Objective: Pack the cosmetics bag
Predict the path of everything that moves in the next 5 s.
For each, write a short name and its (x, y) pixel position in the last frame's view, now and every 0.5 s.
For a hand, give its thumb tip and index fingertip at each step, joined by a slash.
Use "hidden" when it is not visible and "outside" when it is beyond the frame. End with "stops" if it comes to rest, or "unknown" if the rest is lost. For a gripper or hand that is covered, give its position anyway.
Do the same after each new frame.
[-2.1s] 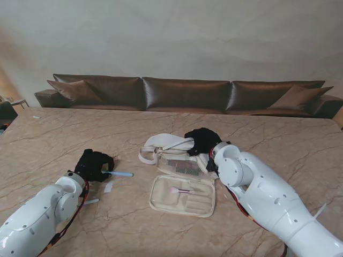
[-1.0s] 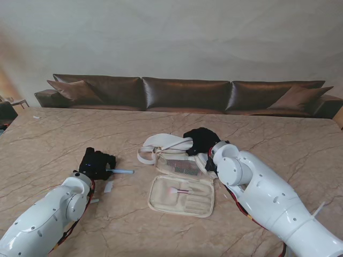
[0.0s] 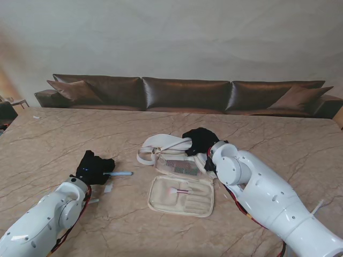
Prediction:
blue makeup brush: (111, 173) (109, 175) (118, 182) (135, 195) (151, 200) (156, 200) (160, 200) (166, 200) (176, 202) (183, 203) (185, 203)
left hand: (109, 176)/(111, 170) (107, 177)/(110, 172) (116, 183)/(118, 178) (132, 197)/(136, 191) (148, 201)/(152, 196) (153, 201)/(157, 196) (158, 201)/(162, 196) (164, 202)/(168, 196) (174, 203)/(178, 197) (182, 204)/(186, 199) (181, 202)/(183, 195)

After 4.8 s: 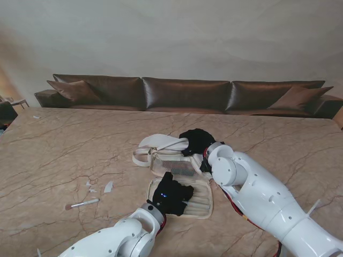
white makeup brush with brown bristles: (82, 204) (82, 204) (82, 204) (82, 204) (82, 204) (82, 204) (82, 204) (82, 204) (82, 202) (82, 198) (81, 195)
left hand: (185, 205)/(188, 200) (172, 196)/(174, 186) (156, 189)/(157, 176) (124, 187)/(125, 174) (91, 185)/(93, 172) (77, 194)/(77, 181) (74, 205)/(73, 191) (76, 211)/(78, 196) (78, 207)/(80, 198) (78, 200)/(80, 195) (77, 197)/(78, 192)

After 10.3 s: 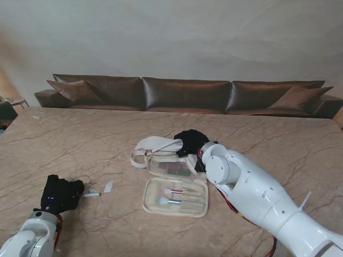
white makeup brush with brown bristles: (83, 195) (92, 194) (109, 194) (130, 198) (144, 202) (150, 205) (154, 205) (158, 205) (164, 207) (173, 209) (175, 209)
left hand: (79, 198)/(81, 193) (88, 196)/(90, 191) (105, 196)/(108, 191) (125, 199)/(128, 194) (140, 202)/(143, 198) (147, 206)/(150, 200) (151, 205)/(154, 200) (155, 205)/(158, 199) (161, 207)/(165, 201) (171, 208)/(174, 203) (171, 206)/(174, 201)

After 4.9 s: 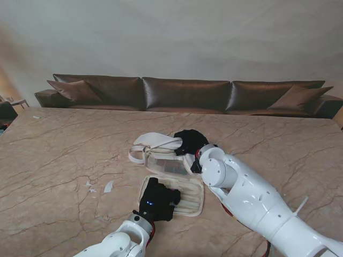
left hand: (173, 208)/(176, 203) (158, 201)/(161, 193) (137, 200)/(141, 192) (134, 205)/(140, 197) (138, 207)/(144, 203) (139, 206)/(143, 202) (139, 205)/(142, 201) (141, 203)/(144, 200) (135, 210)/(136, 206) (135, 217)/(136, 211) (141, 227)/(149, 213)

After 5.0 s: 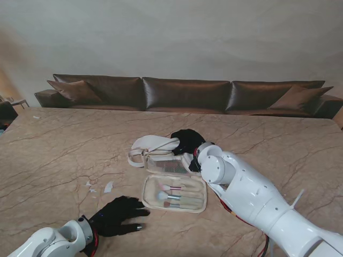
white cosmetics bag: (169, 173) (168, 173) (166, 171) (165, 167) (165, 162) (165, 163) (165, 163) (167, 165) (171, 168) (174, 171) (176, 173)
blue makeup brush: (180, 198) (178, 196) (173, 193) (174, 185) (177, 172) hidden hidden hidden hidden hidden hidden
white makeup brush with brown bristles: (180, 206) (178, 204) (173, 200) (173, 189) hidden hidden hidden hidden hidden hidden hidden
pink makeup brush: (179, 188) (177, 188) (174, 187) (174, 182) hidden hidden hidden hidden hidden hidden hidden
left hand: (141, 227)/(149, 213) (146, 216)/(150, 203) (149, 201)/(144, 190) (149, 192)/(148, 179) (153, 181)/(155, 169) (148, 172)/(144, 155) (147, 170)/(137, 145) (154, 173)/(143, 139) (157, 175)/(153, 137) (156, 176)/(154, 148) (159, 177)/(158, 155)
right hand: (173, 153)/(171, 137) (173, 153)/(171, 137) (173, 154)/(171, 137) (171, 155)/(170, 138) (171, 156)/(169, 138) (171, 156)/(169, 138) (170, 157)/(168, 139) (170, 159)/(167, 141) (170, 160)/(164, 146) (171, 158)/(164, 149) (167, 155)/(159, 150)

